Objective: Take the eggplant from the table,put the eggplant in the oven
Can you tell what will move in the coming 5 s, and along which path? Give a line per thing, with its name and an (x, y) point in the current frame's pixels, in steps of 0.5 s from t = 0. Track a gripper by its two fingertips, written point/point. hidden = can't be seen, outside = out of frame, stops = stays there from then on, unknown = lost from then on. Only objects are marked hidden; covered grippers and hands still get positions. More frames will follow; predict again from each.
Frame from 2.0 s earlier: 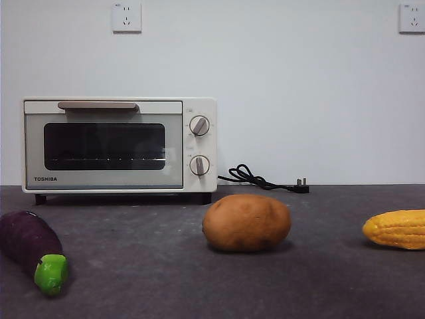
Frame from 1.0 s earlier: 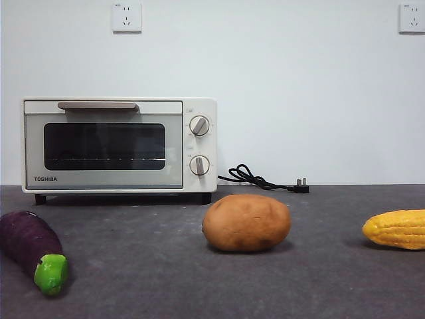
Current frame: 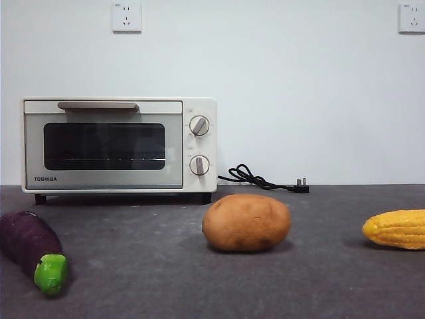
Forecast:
oven door with glass window: (104, 144) (104, 144) (104, 144) (104, 144) (104, 144) (104, 144) (104, 144) (104, 144) (104, 144) (100, 145) (91, 160)
left gripper: outside outside outside (62, 23)/(64, 21) (71, 70)/(73, 67) (77, 93)/(80, 90) (78, 99)/(80, 97) (77, 101)/(80, 98) (80, 102)/(83, 100) (99, 106)/(102, 104) (101, 146)/(104, 144)

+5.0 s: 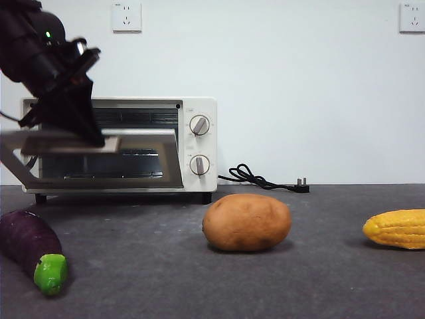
oven door with glass window: (92, 159) (88, 188) (87, 194) stops
left gripper: (101, 146)/(104, 144) (104, 150)/(107, 147) (101, 99)/(104, 96) outside outside outside outside outside outside outside outside
right gripper: outside outside outside outside outside outside outside (67, 22)/(144, 68) (0, 113)/(83, 174) (0, 179)/(91, 216) (0, 231)/(92, 246)

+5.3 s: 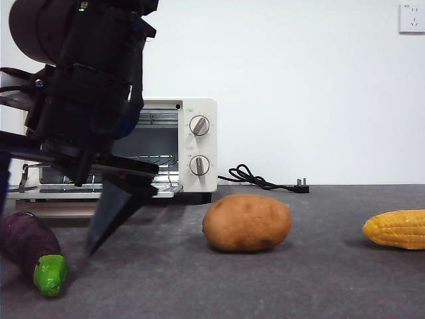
purple eggplant with green stem: (32, 249) (25, 253) (4, 152) (65, 115) (110, 122) (120, 126) (139, 130) (147, 137) (148, 148) (147, 153) (147, 153)
right gripper: (0, 249)/(88, 255) (22, 262)/(55, 258) (1, 155)/(23, 161) (63, 121)/(81, 127) (103, 122)/(113, 134) (111, 125)/(114, 139) (127, 129)/(125, 144) (132, 135)/(133, 152) (137, 134)/(145, 152) (137, 121)/(152, 137) (159, 52)/(175, 61)

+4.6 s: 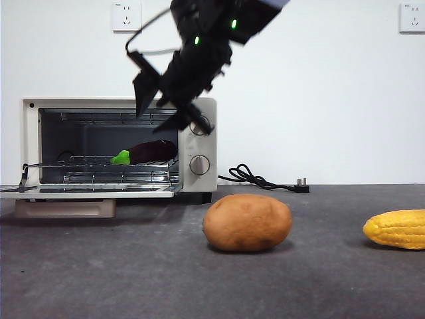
right gripper: (137, 118)/(153, 132) (165, 33)/(181, 41) outside outside outside outside outside outside outside outside outside

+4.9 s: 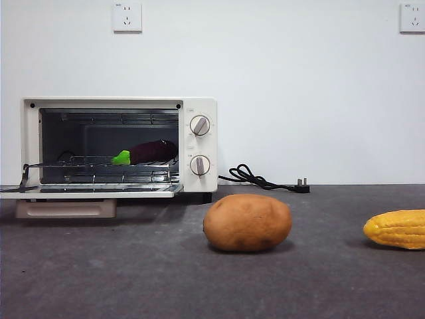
purple eggplant with green stem: (147, 153) (147, 153) (147, 153) (148, 152) (149, 150) (152, 146) (153, 145) (155, 147) stops
oven door with glass window: (87, 194) (87, 194) (87, 194) (87, 193) (88, 186) (90, 168) (95, 151) (103, 145) stops
left gripper: outside outside outside outside outside outside (2, 138)/(4, 134) (18, 123)/(21, 119) (22, 104)/(24, 100) (22, 66)/(24, 63) (18, 1)/(21, 0)

